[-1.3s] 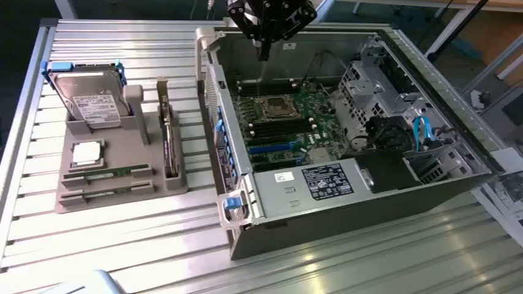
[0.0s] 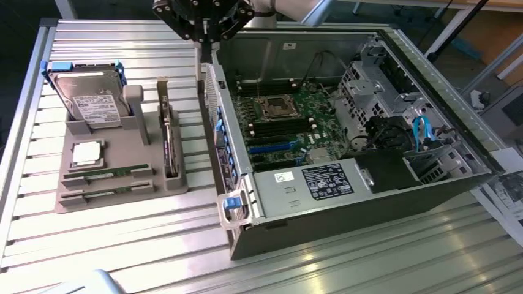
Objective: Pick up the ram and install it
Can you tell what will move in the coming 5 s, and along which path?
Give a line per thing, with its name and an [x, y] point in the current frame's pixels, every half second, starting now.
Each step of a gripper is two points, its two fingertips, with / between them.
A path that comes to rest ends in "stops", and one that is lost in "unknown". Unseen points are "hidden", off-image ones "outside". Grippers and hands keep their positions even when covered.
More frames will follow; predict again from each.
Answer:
black robot gripper: [204, 63]/[209, 63] [183, 63]/[189, 63] [163, 64]/[168, 64] [142, 65]/[148, 65] [121, 65]/[127, 65] [114, 67]/[121, 67] [108, 68]/[114, 68] [101, 70]/[108, 70] [99, 79]/[106, 79] [97, 90]/[105, 90] [96, 102]/[104, 101]

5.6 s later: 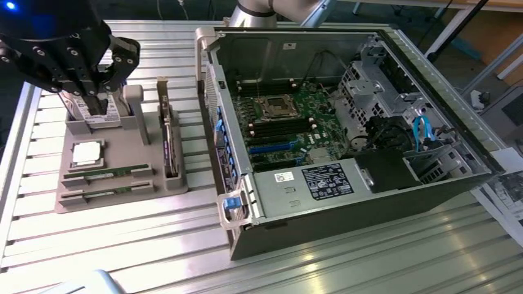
black robot gripper: [95, 115]/[103, 114] [94, 126]/[102, 125] [93, 136]/[101, 135] [92, 144]/[101, 143] [92, 143]/[101, 142] [92, 142]/[101, 140] stops

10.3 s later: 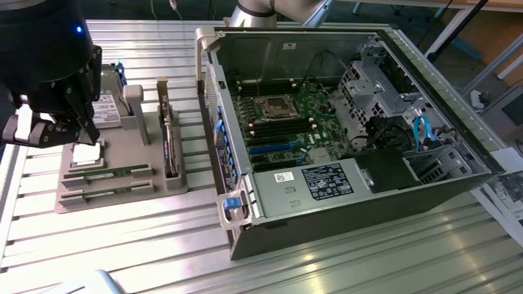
black robot gripper: [90, 144]/[93, 140] [89, 144]/[92, 141] [89, 145]/[91, 141] [89, 146]/[90, 141] [87, 150]/[90, 139] [85, 156]/[90, 134] [84, 157]/[89, 135] [84, 159]/[89, 138] [87, 163]/[91, 142] [91, 167]/[95, 148] [94, 170]/[97, 151]

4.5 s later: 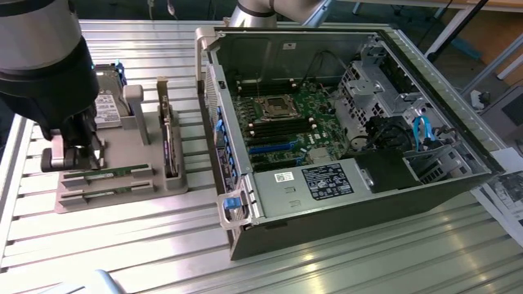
black robot gripper: [91, 167]/[95, 148] [94, 170]/[97, 151] [97, 173]/[100, 154] [100, 176]/[103, 157] [103, 179]/[105, 160] [104, 181]/[107, 163] [105, 184]/[108, 166] [106, 187]/[109, 169] [108, 190]/[111, 173] [110, 193]/[112, 176] [111, 195]/[113, 178]

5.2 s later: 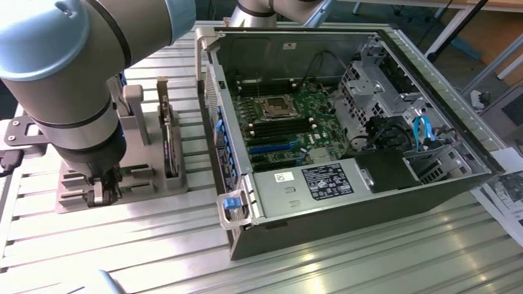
green RAM stick: [107, 193] [107, 193] [107, 193] [107, 192] [107, 192] [107, 190] [104, 187] [102, 184] [98, 178] [93, 172] [88, 166]
black robot gripper: [111, 196]/[114, 180] [112, 197]/[114, 182] [112, 196]/[113, 183] [112, 194]/[113, 185] [112, 192]/[113, 186] [112, 190]/[112, 186] [110, 186]/[111, 183] [108, 183]/[109, 180] [104, 177]/[105, 174] [100, 171]/[101, 168] [96, 165]/[96, 162]

